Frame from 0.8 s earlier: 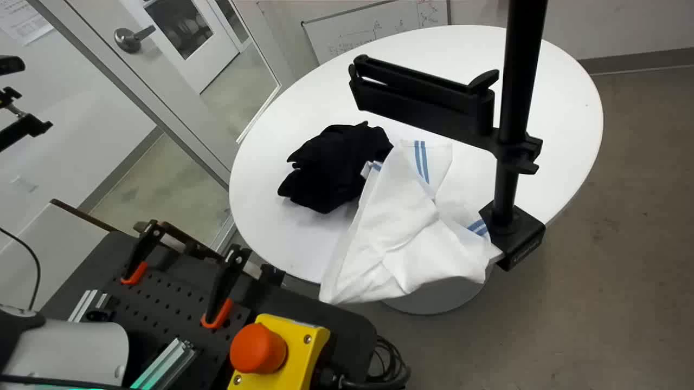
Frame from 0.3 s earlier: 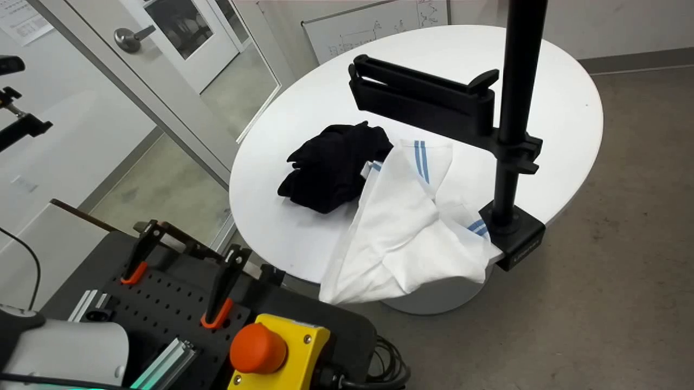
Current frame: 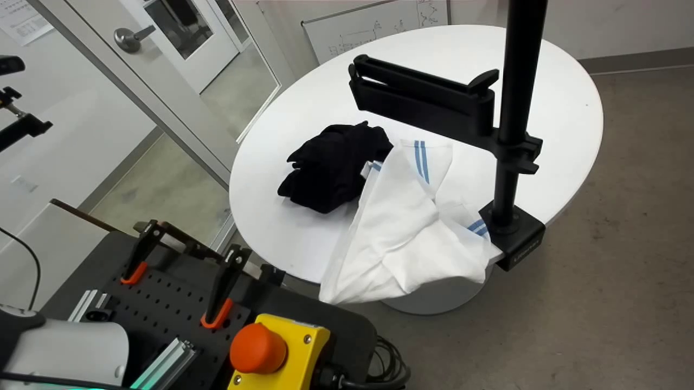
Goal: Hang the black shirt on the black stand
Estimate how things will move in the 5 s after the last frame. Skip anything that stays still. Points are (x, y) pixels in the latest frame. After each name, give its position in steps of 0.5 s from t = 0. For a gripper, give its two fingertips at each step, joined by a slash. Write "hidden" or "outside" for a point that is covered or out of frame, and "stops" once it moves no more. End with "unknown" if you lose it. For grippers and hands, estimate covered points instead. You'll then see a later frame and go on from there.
black shirt: (333, 165) (333, 165) (333, 165) (333, 165) (333, 165) (333, 165) (333, 164) (331, 162) (321, 153) (304, 130) (300, 91)
gripper: outside/(197, 25) (282, 90)/(227, 110) (300, 131)/(249, 150) (316, 140)/(273, 159) (324, 146)/(287, 165) (324, 159)/(304, 169) (318, 166)/(318, 167) (316, 146)/(315, 146) (285, 106)/(285, 106) (246, 23)/(245, 24) outside

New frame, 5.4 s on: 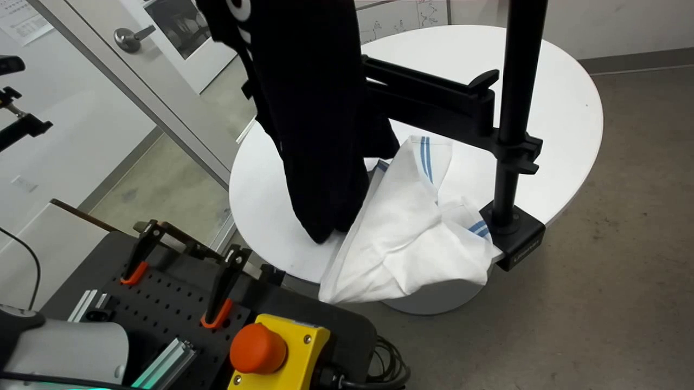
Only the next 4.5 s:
black shirt: (310, 71) (328, 71) (353, 67) (385, 62) (406, 66) (413, 99) (415, 137) stops

